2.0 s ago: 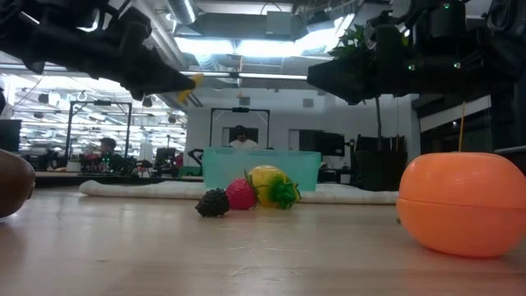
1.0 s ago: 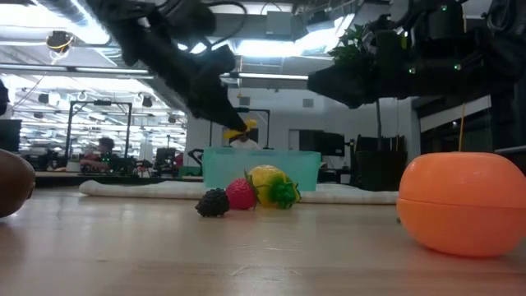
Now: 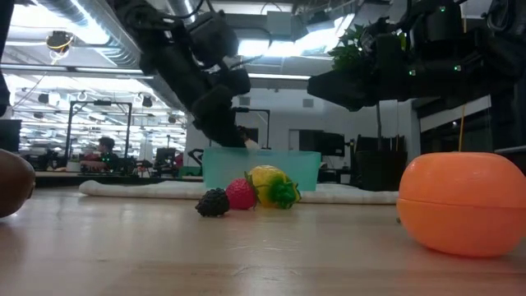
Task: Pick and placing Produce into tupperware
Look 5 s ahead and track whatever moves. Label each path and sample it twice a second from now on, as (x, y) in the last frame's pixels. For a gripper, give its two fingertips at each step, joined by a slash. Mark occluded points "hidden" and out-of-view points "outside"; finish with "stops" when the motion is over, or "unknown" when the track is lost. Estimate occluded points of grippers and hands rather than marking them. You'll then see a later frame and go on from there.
yellow toy pineapple: (272, 187) (272, 187) (272, 187) (272, 187) (272, 187) (272, 187) (261, 183) (243, 185) (235, 186) stops
red toy strawberry: (242, 193) (242, 193) (242, 193) (242, 193) (242, 193) (242, 193) (238, 193) (233, 193) (230, 193) stops
robot's left gripper: (246, 156)/(247, 155) (252, 110)/(253, 108) (217, 66)/(216, 64) (175, 59)/(174, 58) (164, 57)/(163, 57) stops
robot's right gripper: (307, 87)/(306, 94) (307, 87)/(306, 95) (293, 58)/(293, 67) (269, 48)/(277, 57) (284, 52)/(294, 70) (275, 136)/(293, 146) (266, 190)/(287, 193) (246, 195)/(271, 198) (246, 201)/(268, 197) (245, 204)/(262, 198) (247, 205)/(259, 199)

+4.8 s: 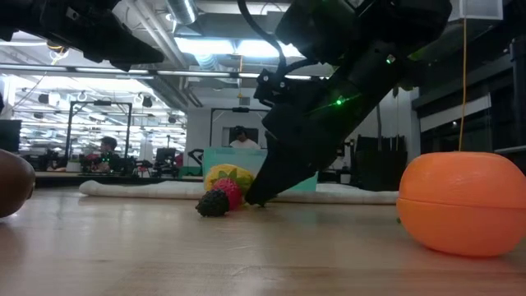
yellow toy pineapple: (234, 186) (234, 186) (234, 186) (233, 184) (245, 158) (279, 115) (315, 80) (332, 56) (324, 59) (315, 67) (293, 81)
robot's right gripper: (246, 205)/(260, 198) (248, 204)/(258, 199) (251, 205)/(259, 201) (251, 203)/(257, 201) (253, 168)/(258, 170) (298, 125)/(301, 129) (321, 101)/(320, 107) (341, 80)/(336, 86) (326, 76)/(325, 81) (318, 85)/(322, 89) (301, 99)/(305, 103)

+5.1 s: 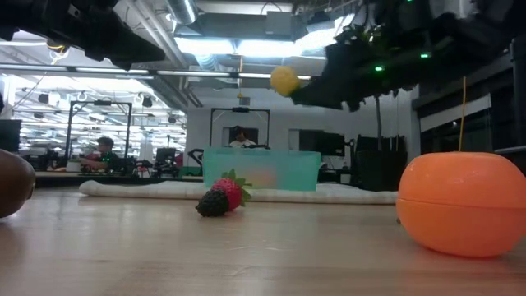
yellow toy pineapple: (288, 84) (269, 105) (270, 124) (272, 143) (273, 161) (273, 173) (273, 178) stops
robot's left gripper: (164, 56)/(163, 55) (164, 57)/(163, 56) (163, 58)/(163, 57) (164, 58)/(162, 57) (165, 59)/(162, 56) (167, 54)/(163, 50) (173, 42)/(165, 34) (171, 58)/(157, 50) (144, 62)/(126, 46) (95, 50)/(66, 11) (15, 50)/outside
robot's right gripper: (293, 101)/(297, 104) (276, 118)/(280, 121) (290, 130)/(293, 132) (285, 149)/(287, 150) (285, 156)/(289, 160) (275, 143)/(279, 148) (244, 114)/(249, 120) (276, 83)/(277, 93) (292, 64)/(289, 77) (305, 60)/(296, 76) (382, 14)/(355, 40)

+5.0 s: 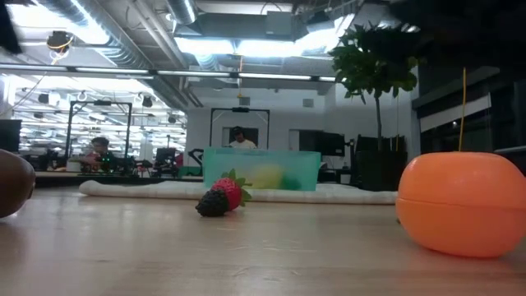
brown toy kiwi: (5, 183) (5, 183) (5, 183) (5, 183) (5, 183) (5, 183) (5, 184) hidden (2, 113) (71, 2) (92, 6)
robot's left gripper: (15, 50)/outside outside outside (21, 84)/(6, 56) outside outside outside outside outside outside (105, 24)/outside
robot's right gripper: (382, 14)/(355, 40) outside/(379, 22) outside/(379, 22) outside/(379, 25) stops

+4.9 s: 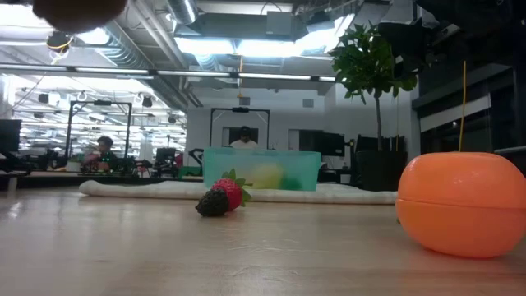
brown toy kiwi: (79, 3) (143, 19) (180, 28) (217, 54) (242, 85) (249, 99) (249, 110) (236, 121) (231, 126) (233, 152) (233, 165)
robot's left gripper: (103, 12)/outside (158, 55)/(138, 9) (207, 24)/outside (235, 61)/(229, 34) (248, 92)/(259, 80) (252, 101)/(264, 92) (254, 112)/(265, 107) (239, 127)/(247, 124) (232, 130)/(240, 127) (231, 157)/(237, 157) (236, 161)/(243, 160)
robot's right gripper: outside/(379, 29) outside/(381, 26) outside/(383, 31) outside/(383, 32) (372, 51)/(360, 72) (366, 57)/(357, 76) (366, 58)/(357, 76) (363, 62)/(356, 78) (356, 79)/(352, 92) (357, 81)/(353, 94) (357, 83)/(353, 96)

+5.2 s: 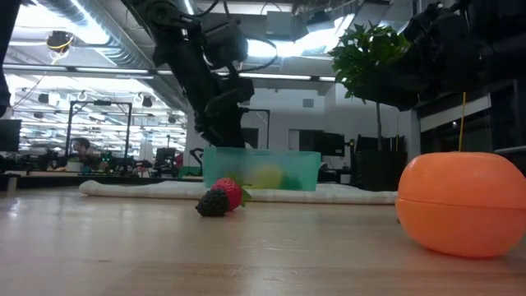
robot's left gripper: (236, 158)/(244, 157) (244, 122)/(250, 121) (192, 74)/(183, 59) (176, 65)/(159, 46) stops
robot's right gripper: (357, 84)/(353, 96) (355, 63)/(350, 76) (375, 34)/(364, 51) (422, 27)/(398, 49) (448, 66)/(411, 80) (472, 125)/(420, 129) (486, 186)/(443, 183) (496, 253)/(448, 233) (478, 250)/(437, 232) (465, 245)/(433, 231) (453, 240)/(435, 232)

